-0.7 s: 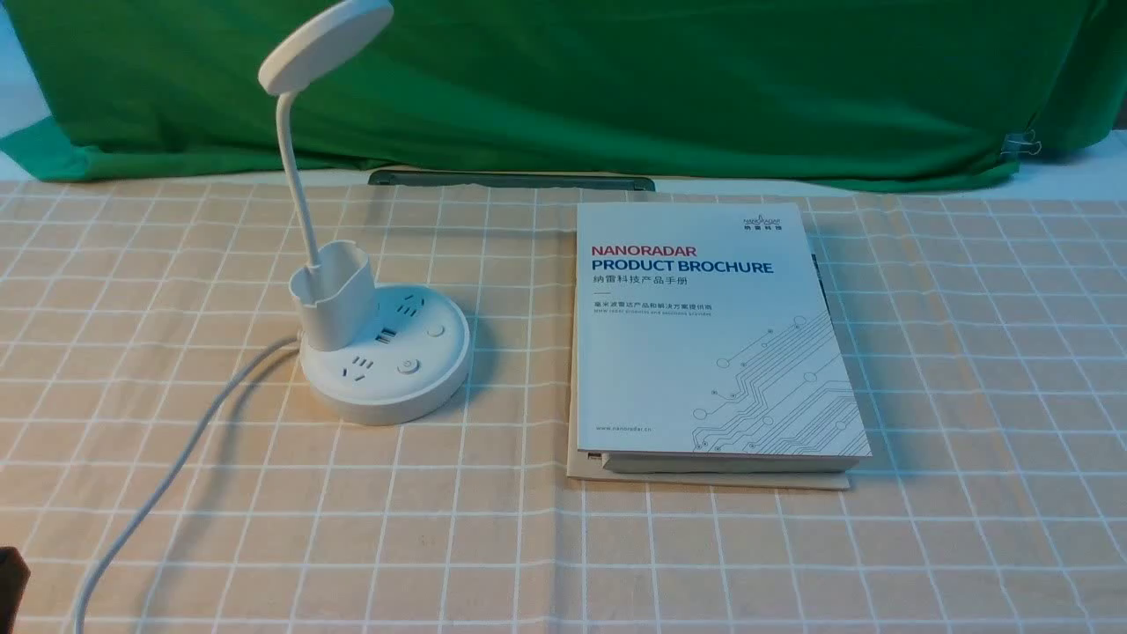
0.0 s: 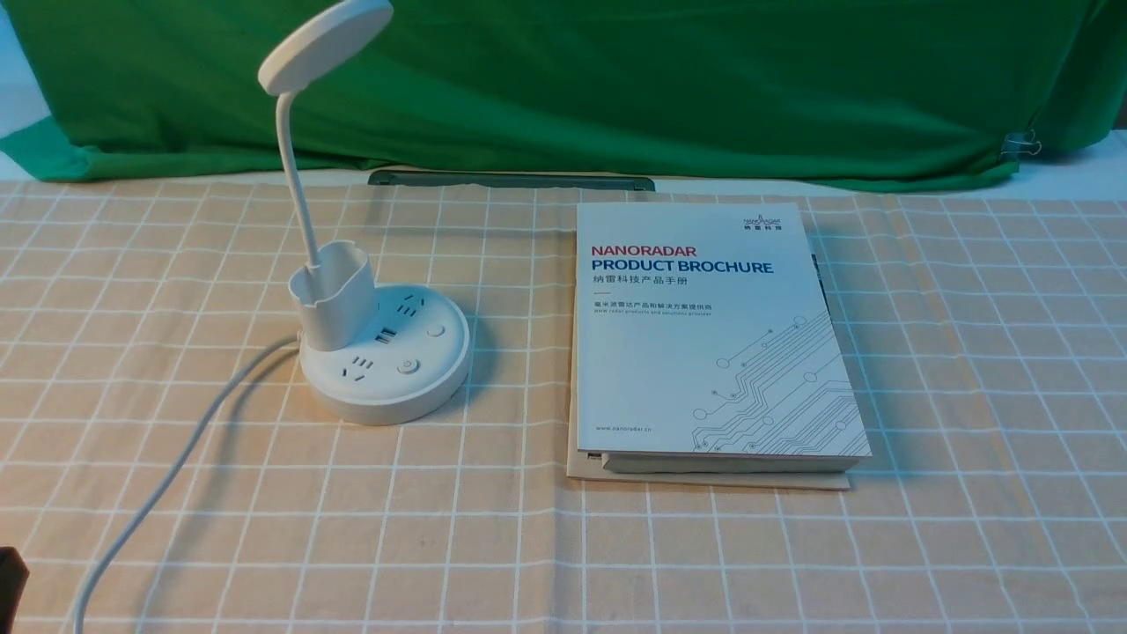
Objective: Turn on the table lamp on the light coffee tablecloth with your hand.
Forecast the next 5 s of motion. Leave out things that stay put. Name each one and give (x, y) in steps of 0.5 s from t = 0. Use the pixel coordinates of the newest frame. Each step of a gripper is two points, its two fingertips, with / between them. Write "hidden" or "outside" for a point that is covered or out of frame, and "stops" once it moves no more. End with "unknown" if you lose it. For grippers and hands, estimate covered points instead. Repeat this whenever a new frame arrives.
robot's left gripper: (11, 545)/(12, 545) (7, 506)/(7, 505) outside (139, 243)/(143, 244) (421, 251)/(424, 252) (460, 295)/(463, 295) (473, 314)/(476, 316) (467, 302)/(470, 303) (454, 310)/(456, 311) stops

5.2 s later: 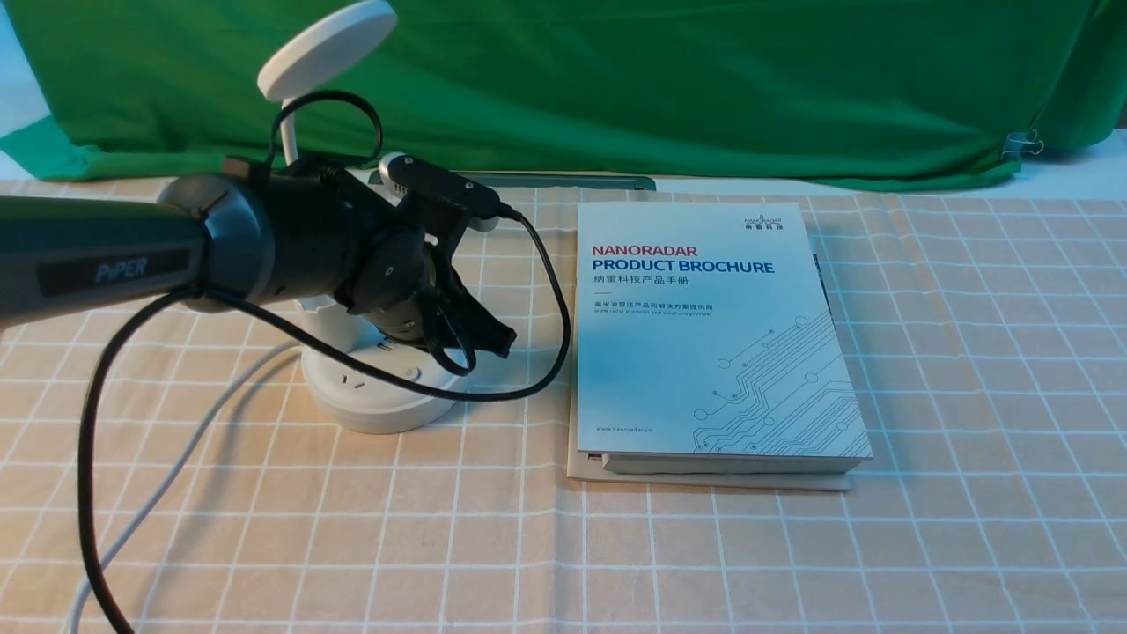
robot's left gripper: (451, 312)/(453, 313) (462, 313)/(464, 314) (465, 283)/(468, 285) (407, 380)/(410, 381) (313, 421)/(317, 422) (146, 372)/(149, 372) outside (3, 560)/(6, 560) (14, 556)/(18, 555) (4, 544)/(8, 543) (3, 544)/(8, 543)

